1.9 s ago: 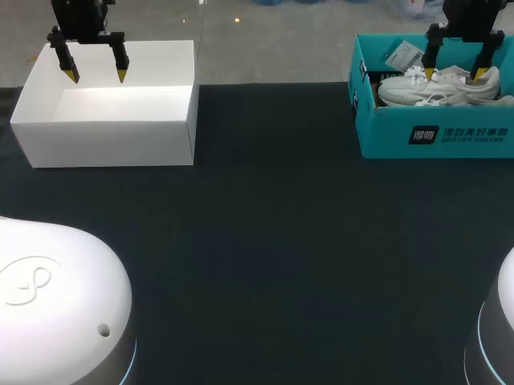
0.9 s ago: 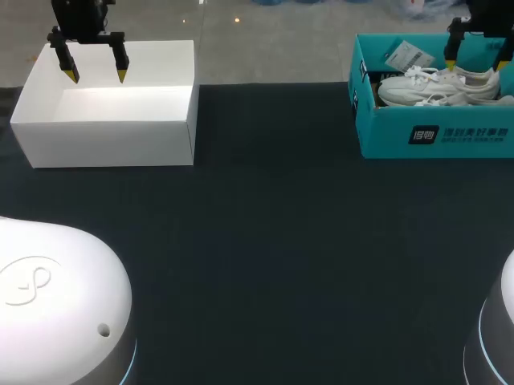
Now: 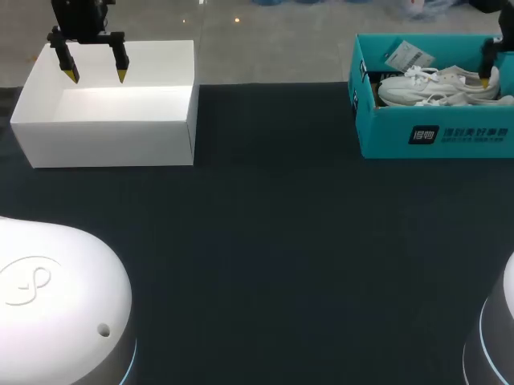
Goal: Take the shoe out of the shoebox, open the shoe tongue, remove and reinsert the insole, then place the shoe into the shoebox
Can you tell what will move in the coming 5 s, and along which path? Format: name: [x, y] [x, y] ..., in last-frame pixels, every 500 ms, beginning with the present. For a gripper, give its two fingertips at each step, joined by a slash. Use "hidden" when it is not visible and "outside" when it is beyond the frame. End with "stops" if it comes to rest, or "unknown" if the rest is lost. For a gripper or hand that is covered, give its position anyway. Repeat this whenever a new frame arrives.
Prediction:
white sneaker: [452, 114] [452, 114] [452, 114] [452, 113] [451, 110] [463, 87] [474, 56] [476, 45] [473, 50] [454, 72] [417, 120]
robot's right gripper: [487, 87]/outside [489, 97]/outside [491, 109]/outside [494, 122]/outside [509, 117]/outside outside outside outside outside outside [491, 126]/[498, 126]

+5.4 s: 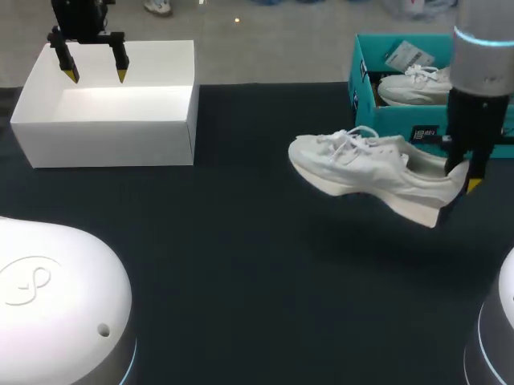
white sneaker: [378, 172] [329, 236] [307, 250] [295, 261] [296, 266] stops
robot's right gripper: [457, 187]/[465, 188] [417, 249]/[424, 249] [385, 273]/[393, 272] [370, 280]/[376, 280] [358, 285]/[375, 286] [331, 291]/[380, 285] [343, 301]/[386, 276] [349, 319]/[375, 280] [366, 326]/[367, 281] [394, 290]/[377, 249] [427, 271]/[415, 228]

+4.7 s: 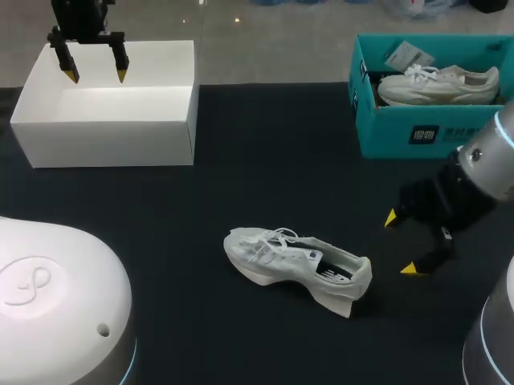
robot's right gripper: [404, 272]/[390, 231] [437, 271]/[423, 226] [446, 271]/[435, 226] [448, 265]/[438, 223] [449, 267]/[441, 225] [450, 268]/[442, 226] [436, 281]/[438, 241] [403, 304]/[414, 265] [379, 315]/[397, 279] [357, 310]/[382, 279] [337, 301]/[363, 272]

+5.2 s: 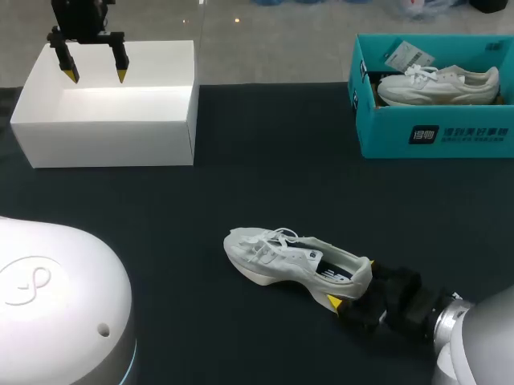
robot's right gripper: [330, 299]/[354, 269] [331, 291]/[349, 263] [343, 288]/[351, 257] [351, 289]/[351, 259] [348, 292]/[351, 261] stops

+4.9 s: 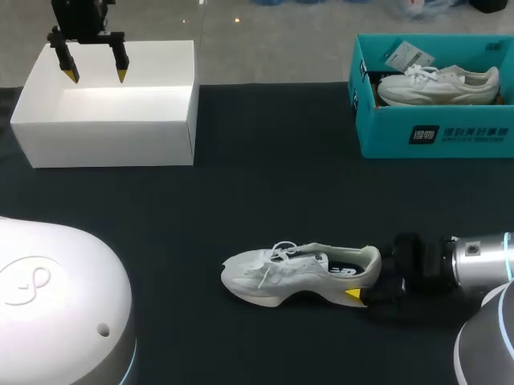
robot's left gripper: [80, 81]/[120, 81] [80, 81]/[120, 81] [90, 88]/[131, 87] [130, 129]/[173, 125] [155, 145]/[198, 146] [163, 149]/[206, 151] [191, 186]/[236, 186] [220, 218]/[267, 220] [248, 232]/[295, 235] [272, 234]/[317, 242] [283, 237]/[327, 250]

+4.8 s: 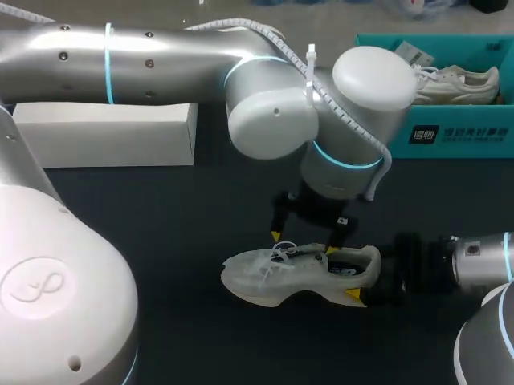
robot's left gripper: [280, 238]/[324, 249] [284, 237]/[327, 250] [290, 243]/[332, 258] [292, 252]/[332, 267] [274, 252]/[315, 263] [280, 251]/[303, 255] [296, 252]/[298, 253] [301, 252]/[304, 252] [290, 251]/[292, 251] [251, 254]/[254, 254] [223, 263]/[235, 260]

